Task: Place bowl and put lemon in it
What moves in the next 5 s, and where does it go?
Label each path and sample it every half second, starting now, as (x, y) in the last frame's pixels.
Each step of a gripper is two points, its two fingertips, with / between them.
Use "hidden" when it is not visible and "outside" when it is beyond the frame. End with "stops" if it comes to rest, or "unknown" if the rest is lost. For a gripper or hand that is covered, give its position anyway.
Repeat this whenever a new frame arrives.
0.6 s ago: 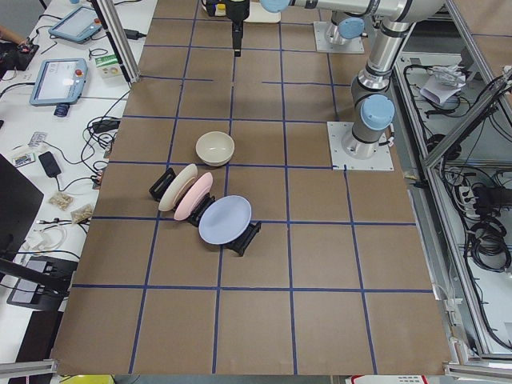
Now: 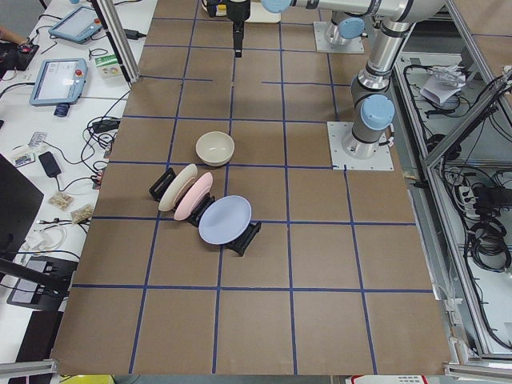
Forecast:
cream bowl: (215, 149) (215, 149) (215, 149) (215, 149) (215, 148) (216, 147) (216, 142) (218, 118) (220, 95) (223, 79) (227, 76)
left gripper: (238, 58)/(238, 54) (227, 100)/(227, 96) (215, 143)/(215, 138) (214, 162)/(214, 156) (214, 165)/(214, 160) (214, 165)/(214, 161) (215, 161)/(215, 157) (215, 136)/(215, 133) (216, 111)/(216, 108) (218, 94)/(218, 91) (224, 89)/(224, 86)

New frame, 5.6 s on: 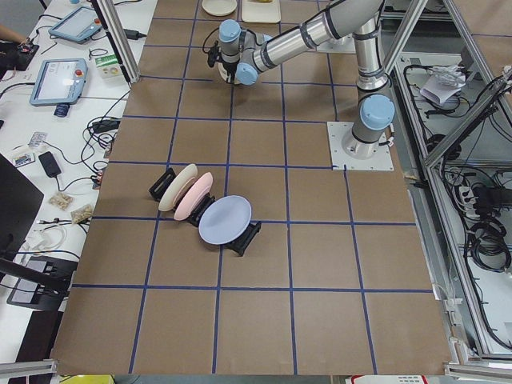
left gripper: (230, 83)/(230, 80) (225, 86)/(225, 82) (221, 88)/(221, 84) (224, 82)/(224, 77) (229, 74)/(229, 69) (234, 66)/(234, 61) (237, 63)/(237, 58) (238, 62)/(238, 58) stops
right gripper: outside outside outside outside outside (234, 70)/(234, 64) (234, 73)/(234, 66) (233, 76)/(234, 68) (231, 66)/(231, 59) (229, 59)/(230, 54) outside

